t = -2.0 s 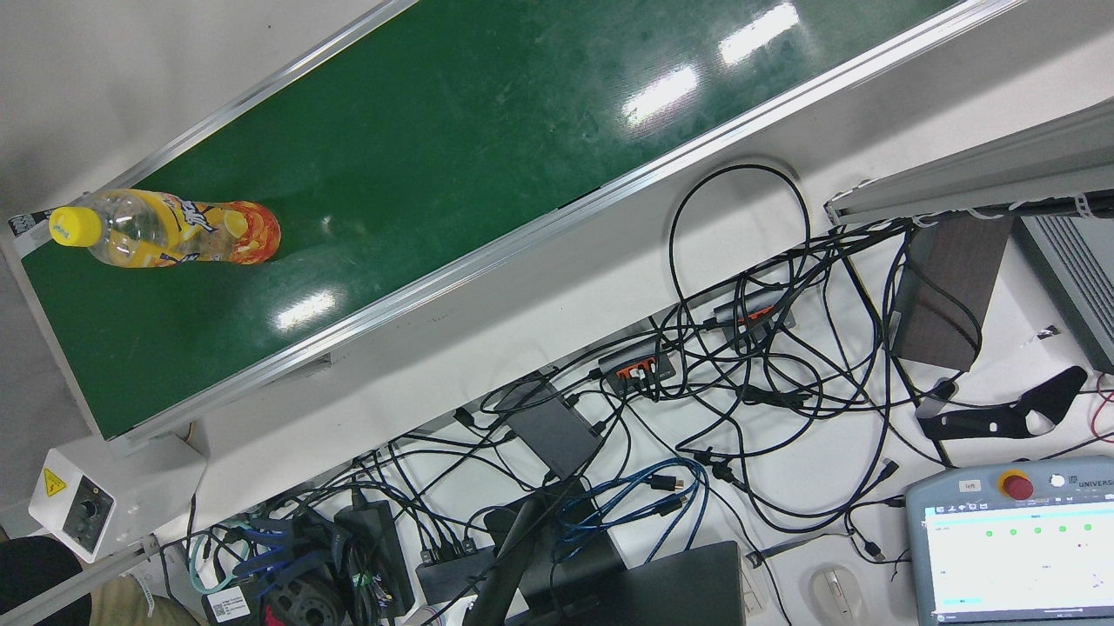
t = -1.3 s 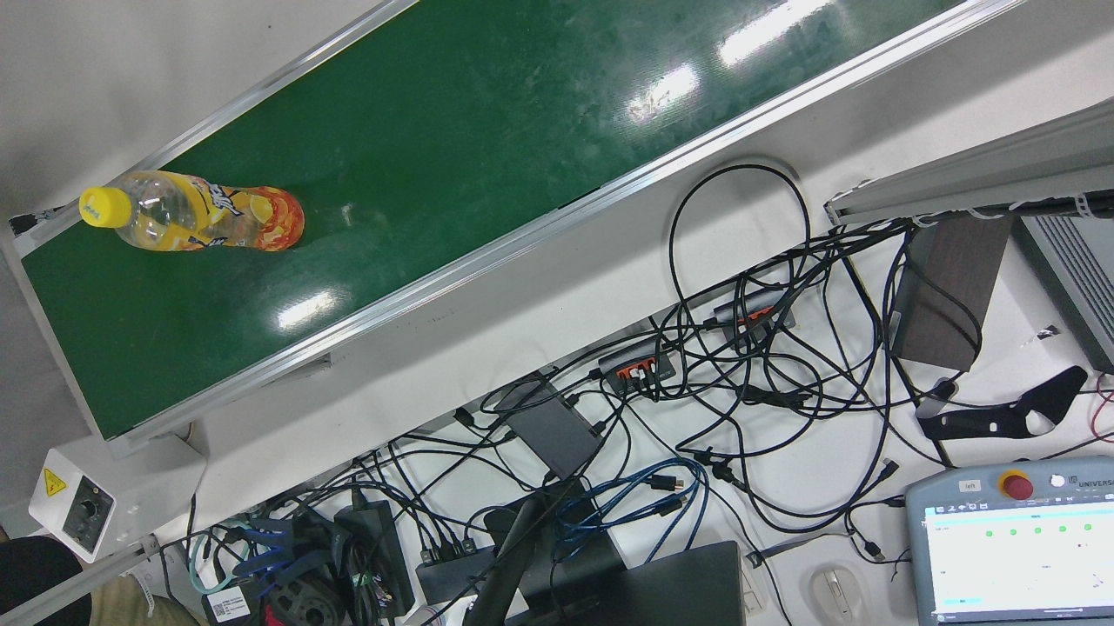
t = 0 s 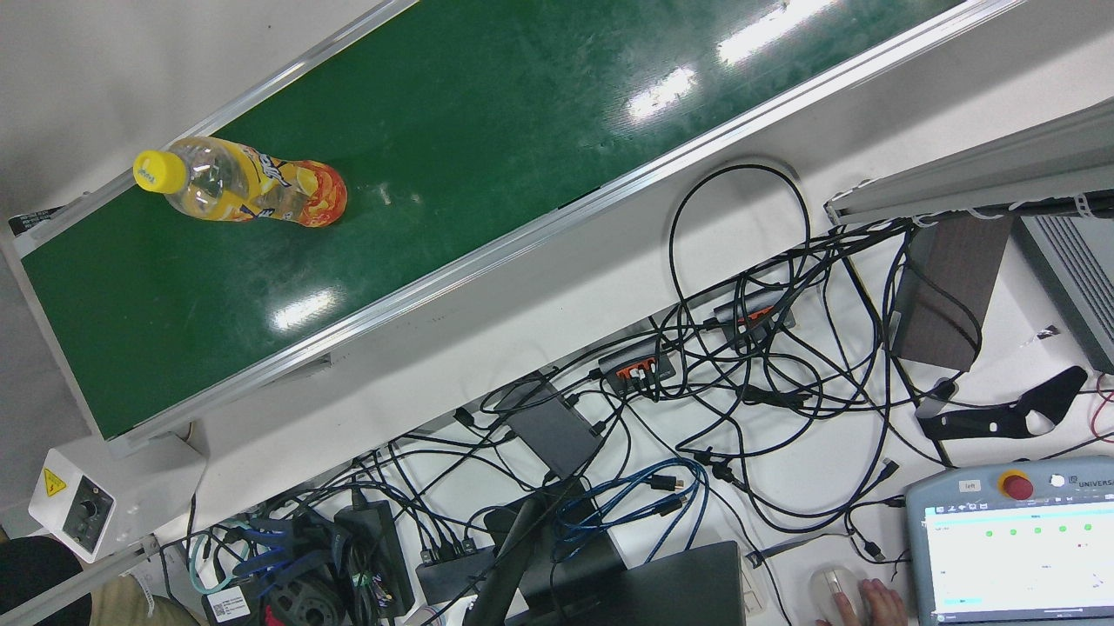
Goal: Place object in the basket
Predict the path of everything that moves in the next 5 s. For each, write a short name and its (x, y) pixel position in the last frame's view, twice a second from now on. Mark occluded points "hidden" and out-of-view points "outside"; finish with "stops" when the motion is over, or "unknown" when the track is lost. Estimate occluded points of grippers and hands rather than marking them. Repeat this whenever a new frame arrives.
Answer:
iced tea bottle with yellow cap: (244, 183) (263, 170) (282, 158) (303, 145) (324, 133) (346, 120) (367, 107) (390, 93) (413, 78) (437, 63) (461, 50)

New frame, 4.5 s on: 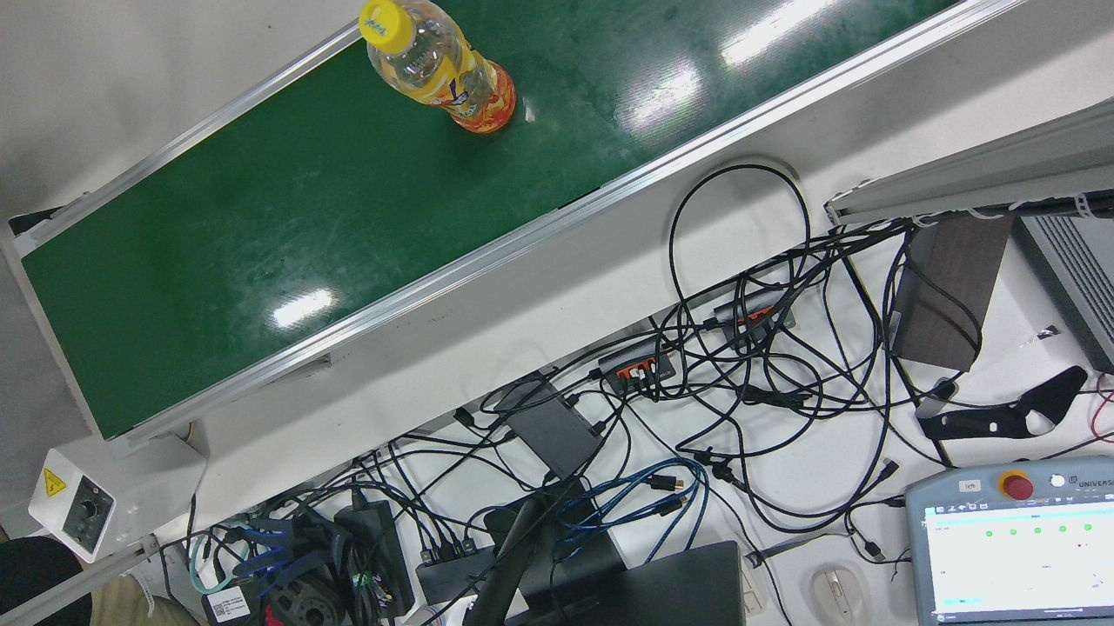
iced tea bottle with yellow cap: (439, 63) (462, 49) (486, 35) (509, 21) (533, 7) (557, 0) (584, 0) (610, 0) (636, 0) (661, 0) (687, 0)

